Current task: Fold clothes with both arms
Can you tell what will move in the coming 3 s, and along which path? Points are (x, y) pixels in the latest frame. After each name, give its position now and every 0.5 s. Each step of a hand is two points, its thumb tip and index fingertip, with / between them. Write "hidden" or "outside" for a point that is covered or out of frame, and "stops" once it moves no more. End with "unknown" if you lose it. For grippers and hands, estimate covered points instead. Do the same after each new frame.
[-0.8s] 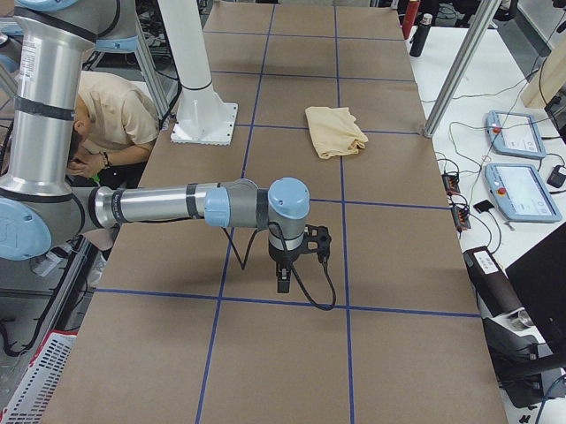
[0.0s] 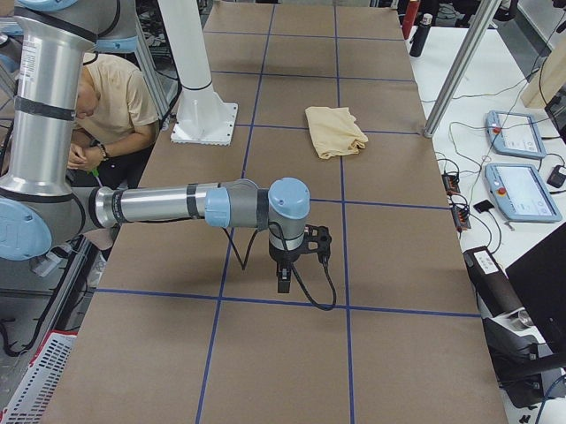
hand on the left: (85, 155)/(86, 162) (94, 146)/(93, 154) (103, 138)/(100, 147) (109, 132)/(104, 141) stops
hand on the right: (75, 151)/(69, 163) (84, 143)/(77, 154) (92, 135)/(84, 145) (98, 129)/(89, 139) stops

